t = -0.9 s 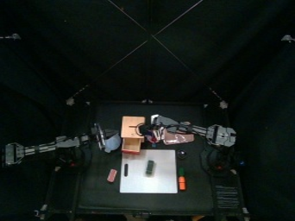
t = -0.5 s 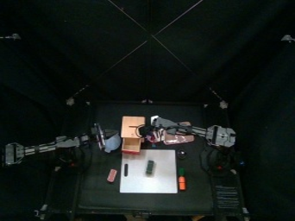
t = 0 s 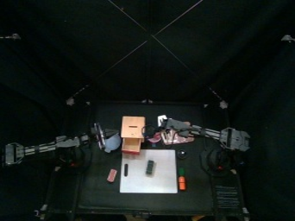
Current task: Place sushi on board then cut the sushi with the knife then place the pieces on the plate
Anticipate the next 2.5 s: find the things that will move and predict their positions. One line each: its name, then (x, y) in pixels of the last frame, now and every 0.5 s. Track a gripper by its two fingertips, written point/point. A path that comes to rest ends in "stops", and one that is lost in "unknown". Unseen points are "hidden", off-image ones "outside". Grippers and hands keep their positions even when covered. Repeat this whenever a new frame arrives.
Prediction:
red plastic knife: (154, 137) (156, 138) (156, 142) (155, 150) (154, 152) (153, 152)
robot's left gripper: (118, 134)/(118, 134) (119, 133)/(119, 133) (126, 141)/(126, 146) (136, 147)/(135, 157) (144, 150)/(143, 160) (144, 151)/(144, 159)
robot's right gripper: (164, 132)/(163, 129) (169, 135)/(170, 132) (168, 148)/(168, 145) (167, 154)/(167, 151) stops

